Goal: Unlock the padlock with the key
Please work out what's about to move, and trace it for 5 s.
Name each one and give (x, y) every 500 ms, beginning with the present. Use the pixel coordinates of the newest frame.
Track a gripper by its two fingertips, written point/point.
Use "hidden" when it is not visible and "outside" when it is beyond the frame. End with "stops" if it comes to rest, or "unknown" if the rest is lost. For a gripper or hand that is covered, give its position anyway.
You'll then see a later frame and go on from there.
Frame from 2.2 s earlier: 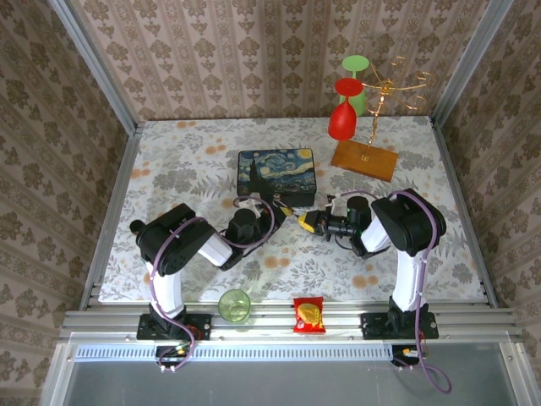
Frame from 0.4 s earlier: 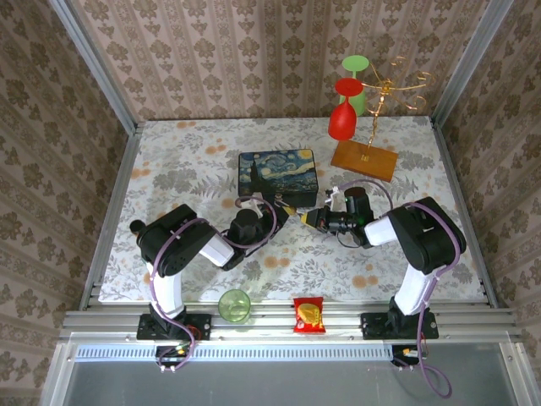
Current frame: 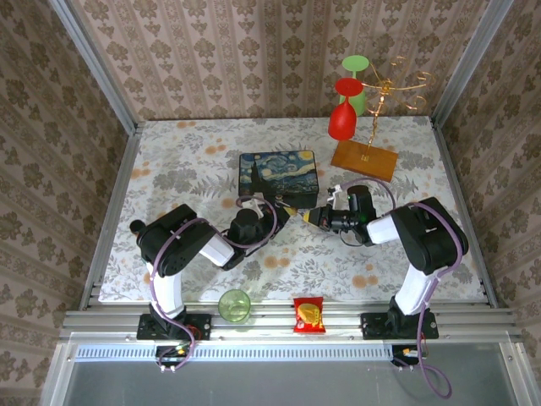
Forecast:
Starry Night painted box: (279, 179) (281, 179) (281, 179) (283, 180) (284, 180) (286, 181) (289, 182) (298, 184) (301, 186) (303, 188) (305, 186)
brass padlock: (287, 209) (287, 207) (287, 206) (288, 207) (289, 207) (290, 207) (291, 207) (295, 213) (297, 216) (298, 218) (302, 217)
small metal key: (300, 214) (301, 212) (300, 212) (301, 213) (301, 213) (301, 212) (301, 212) (303, 218) (306, 222) (308, 225) (310, 224)
robot's left gripper: (291, 212)/(291, 212) (291, 210)/(291, 210) (291, 209)/(291, 209) (291, 209)/(291, 209) (293, 210)/(293, 210) (294, 211)/(294, 211) (292, 209)/(293, 209) (299, 217)/(299, 217) (302, 223)/(302, 223) (294, 224)/(299, 221) (297, 218)/(304, 215)
robot's right gripper: (305, 217)/(305, 217) (305, 215)/(305, 215) (304, 216)/(304, 217) (304, 215)/(304, 215) (306, 214)/(306, 214) (306, 213)/(306, 213) (301, 213)/(301, 213) (305, 221)/(305, 221) (306, 228)/(306, 228) (318, 225)/(319, 225) (317, 226)/(319, 227)

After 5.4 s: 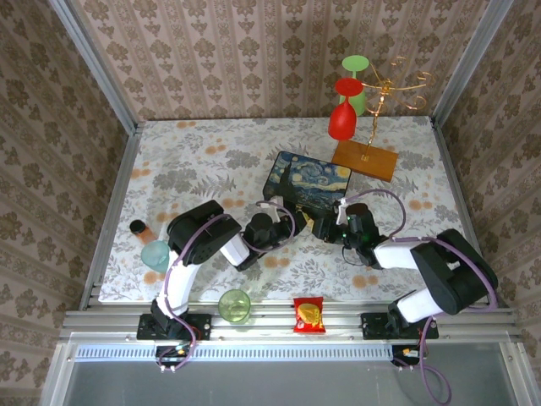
robot's right gripper: (312, 225)/(318, 226) (312, 221)/(319, 222) (318, 216)/(324, 218) (321, 222)/(328, 222) (312, 231)/(320, 229) (310, 231)/(316, 228) (313, 230)/(314, 230) (308, 228)/(308, 228) (307, 227)/(307, 227) (302, 230)/(302, 230) (302, 230)/(303, 230)

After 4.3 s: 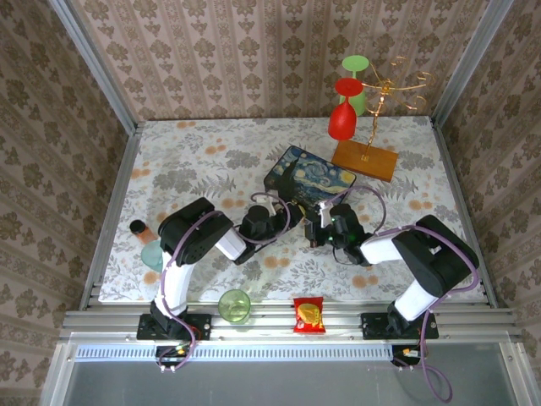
brass padlock: (301, 210) (299, 211) (298, 212) (297, 213) (296, 214) (293, 216) (298, 218) stops
small metal key: (307, 220) (306, 221) (304, 222) (303, 223) (302, 224) (299, 227) (303, 229) (304, 233) stops
robot's left gripper: (299, 213)/(304, 210) (301, 219)/(306, 215) (298, 216)/(300, 214) (297, 214)/(298, 213) (297, 216)/(299, 215) (299, 219)/(300, 218) (297, 223)/(299, 220) (293, 217)/(297, 215) (291, 222)/(296, 222) (290, 223)/(295, 222) (278, 204)/(287, 204)
robot's right gripper: (304, 228)/(305, 228) (302, 230)/(303, 230) (302, 230)/(303, 230) (305, 229)/(314, 227) (300, 233)/(307, 229) (299, 228)/(303, 225) (300, 231)/(301, 230) (299, 235)/(300, 235) (299, 235)/(301, 235) (309, 234)/(314, 234) (304, 214)/(312, 214)

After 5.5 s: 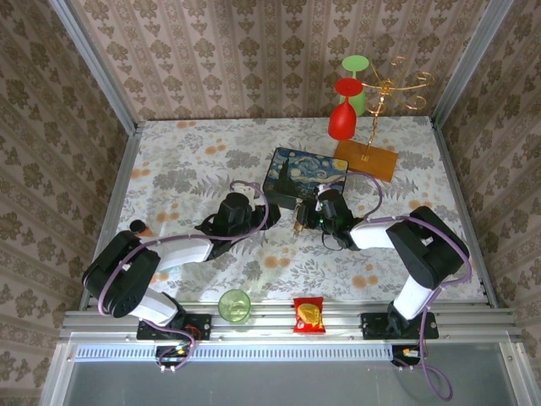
brass padlock: (298, 218) (299, 218) (299, 218) (303, 219) (306, 219) (309, 216) (312, 214) (318, 211) (326, 209) (333, 210) (340, 211)
small metal key: (297, 233) (299, 232) (299, 233) (303, 233) (303, 232) (303, 228) (304, 225) (314, 222) (328, 220) (336, 221) (342, 222)
robot's left gripper: (270, 210)/(279, 209) (269, 210)/(278, 209) (271, 200)/(280, 199) (286, 172)/(297, 176) (291, 183)/(297, 185) (289, 184)/(293, 186) (286, 184)/(289, 185) (283, 182)/(286, 183) (282, 182)/(284, 183) (278, 181)/(280, 182) (263, 195)/(265, 196)
robot's right gripper: (300, 211)/(305, 212) (300, 212)/(303, 213) (298, 212)/(299, 212) (305, 214)/(306, 214) (310, 214)/(311, 214) (313, 213)/(313, 213) (317, 210)/(317, 211) (318, 207)/(318, 208) (329, 204)/(330, 204) (332, 205)/(332, 205) (336, 205)/(336, 206)

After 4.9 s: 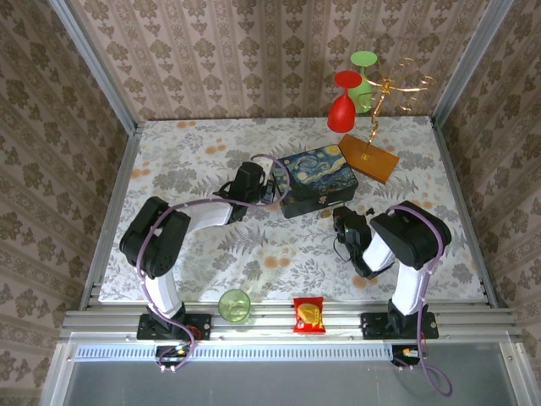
Starry Night painted box: (314, 180) (314, 180) (314, 180) (314, 180) (314, 180) (313, 179) (309, 175) stops
brass padlock: (338, 211) (349, 211) (355, 223) (351, 245) (342, 249) stops
small metal key: (341, 222) (347, 220) (353, 232) (352, 257) (344, 262) stops
orange bottle with black cap: hidden hidden (142, 232) (142, 232) (142, 232) (142, 232) (142, 232) (140, 233) (129, 240) hidden hidden
robot's left gripper: (270, 183)/(272, 183) (248, 197)/(251, 198) (237, 179)/(251, 181) (252, 207)/(266, 211) (256, 212)/(271, 216) (270, 215)/(292, 223) (258, 200)/(279, 203) (207, 175)/(239, 178) (151, 211)/(182, 208) (158, 194)/(188, 192) (163, 192)/(192, 191)
robot's right gripper: (337, 207)/(337, 208) (349, 195)/(349, 196) (356, 223)/(357, 223) (355, 242)/(355, 242) (340, 241)/(341, 241) (337, 235)/(343, 237) (346, 218)/(356, 221) (367, 195)/(397, 205) (383, 194)/(412, 203) (374, 189)/(403, 194) (366, 186)/(395, 188)

